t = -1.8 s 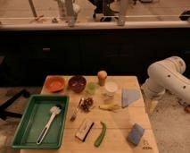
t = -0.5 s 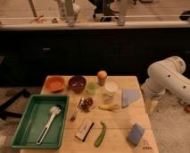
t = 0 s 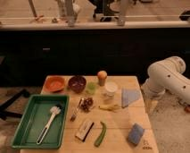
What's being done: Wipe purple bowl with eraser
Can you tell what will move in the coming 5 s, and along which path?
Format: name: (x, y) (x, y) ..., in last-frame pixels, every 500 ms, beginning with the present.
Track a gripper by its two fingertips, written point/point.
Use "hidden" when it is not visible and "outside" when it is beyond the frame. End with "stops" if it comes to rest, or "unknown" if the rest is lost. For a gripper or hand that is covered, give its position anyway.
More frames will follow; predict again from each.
robot's right gripper: (147, 112)/(141, 90) (147, 112)/(141, 90) (147, 112)/(141, 90) (143, 113)/(137, 91) (141, 114)/(133, 93) (133, 117)/(122, 97) (128, 119)/(115, 101) (123, 123)/(108, 105) (120, 125)/(105, 107) (121, 125)/(105, 107) (108, 127)/(92, 110)

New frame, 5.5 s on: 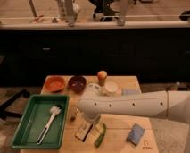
whiteboard eraser: (85, 130) (85, 130) (85, 130) (85, 130) (85, 130) (85, 129) (85, 128) (84, 127) (82, 121) (81, 115) (81, 115)
robot's right gripper: (99, 132)/(81, 119) (95, 135)/(78, 122) (90, 135)/(74, 123) (90, 135)/(74, 123) (88, 131)/(80, 125) (86, 127)/(85, 126) (85, 125)/(84, 124) (84, 124)/(83, 123) (84, 117)/(83, 116) (82, 111)/(81, 111) (82, 111)/(81, 111)

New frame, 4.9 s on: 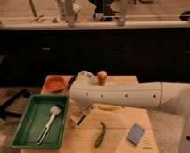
whiteboard eraser: (81, 115) (79, 112) (76, 106) (75, 100) (73, 96) (72, 93) (72, 90) (72, 87) (72, 84) (73, 84) (73, 83)
robot's right gripper: (82, 111)/(81, 111) (80, 109)/(79, 109) (78, 105)/(77, 104) (78, 99)/(77, 98) (73, 94)/(73, 93) (73, 94)/(73, 93) (73, 90)/(73, 89) (73, 86)/(72, 86) (75, 84)/(74, 83) (74, 84)/(74, 83) (73, 83)/(73, 82)

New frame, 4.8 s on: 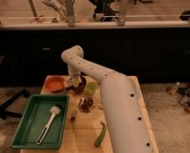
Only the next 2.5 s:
whiteboard eraser: (73, 83) (75, 82) (77, 82) (78, 81) (76, 81) (69, 81)
robot's right gripper: (74, 84)/(74, 83) (71, 81)/(71, 80) (73, 80)/(73, 79) (80, 81)/(80, 80) (77, 82)/(77, 81) (70, 82)/(70, 81)

